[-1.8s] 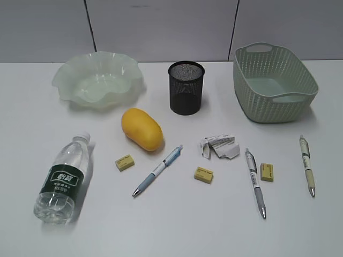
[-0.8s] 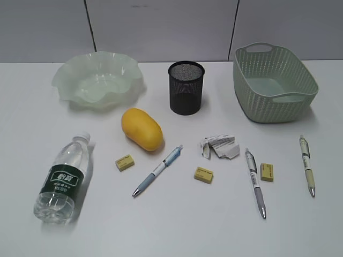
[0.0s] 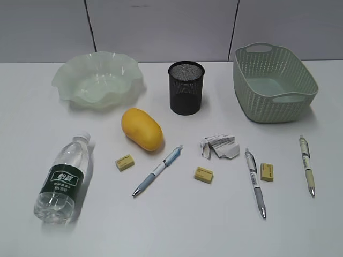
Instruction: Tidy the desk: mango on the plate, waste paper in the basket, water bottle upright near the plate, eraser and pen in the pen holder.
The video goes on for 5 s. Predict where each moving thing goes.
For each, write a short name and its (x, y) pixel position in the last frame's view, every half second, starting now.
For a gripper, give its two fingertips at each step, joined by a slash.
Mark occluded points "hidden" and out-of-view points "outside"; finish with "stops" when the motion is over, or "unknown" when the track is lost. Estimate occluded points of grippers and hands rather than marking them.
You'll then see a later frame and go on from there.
robot's left gripper: outside outside outside (37, 110)/(76, 95) (118, 105)/(147, 93) (115, 124)/(145, 108) (123, 133)/(149, 116) (130, 125)/(155, 107) (125, 125)/(150, 108) (132, 137)/(155, 119) (130, 139)/(152, 123)

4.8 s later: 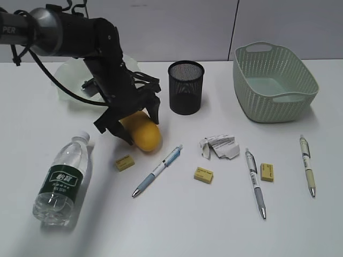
yellow mango: (140, 130) (132, 125) (124, 119) (117, 92) (82, 53) (81, 58) (90, 67) (91, 67) (97, 74) (101, 79) (101, 79)
robot's left gripper: (131, 140)/(154, 123) (126, 140)/(150, 126) (117, 127)/(145, 120) (105, 98)/(136, 94) (66, 51)/(97, 52) (71, 58)/(97, 59) (79, 67)/(103, 68) (78, 66)/(102, 67) (78, 66)/(107, 67) (61, 57)/(88, 58) (30, 47)/(56, 44)

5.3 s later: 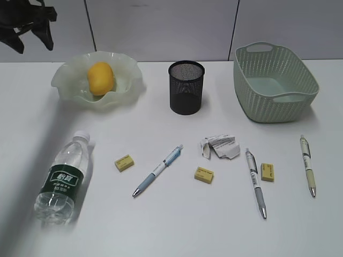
robot's left gripper: (20, 47)/(46, 44) outside outside stops

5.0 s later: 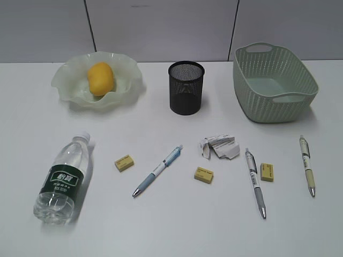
crumpled white paper: (220, 147) (220, 147) (220, 147) (220, 147) (214, 142) (219, 138) (242, 78) (275, 59) (291, 73) (284, 101) (284, 101)
robot's right gripper: outside (314, 96)/outside (223, 116)/(251, 111) (215, 137)/(239, 131) (216, 144)/(229, 141) (227, 143)/(228, 143) (250, 89)/(250, 89) (306, 40)/(307, 40) (294, 52)/(321, 52) (311, 56)/(340, 56) outside

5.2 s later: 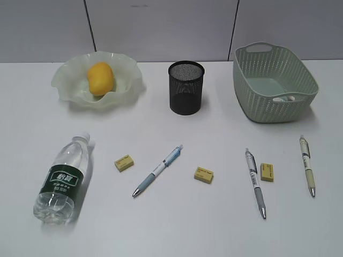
robot's left gripper: outside outside outside outside outside outside outside outside outside (20, 148)/(60, 148) (52, 157)/(87, 157)

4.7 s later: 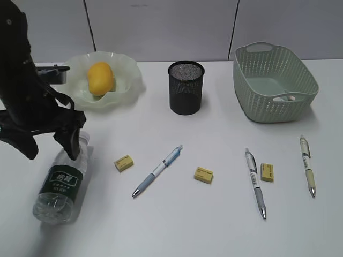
clear water bottle with green label: (64, 178) (62, 179) (55, 183) (38, 182) (30, 131) (39, 92) (53, 93) (73, 96) (83, 97) (85, 98) (86, 99)
robot's left gripper: (35, 155)/(73, 155) (57, 158)/(91, 159) (55, 170)/(81, 172) (41, 176)/(68, 179) (22, 116)/(52, 115) (32, 72)/(59, 77) (40, 78)/(66, 81) (69, 82)/(92, 86) (75, 85)/(99, 90) (73, 90)/(99, 95) (70, 83)/(97, 90)

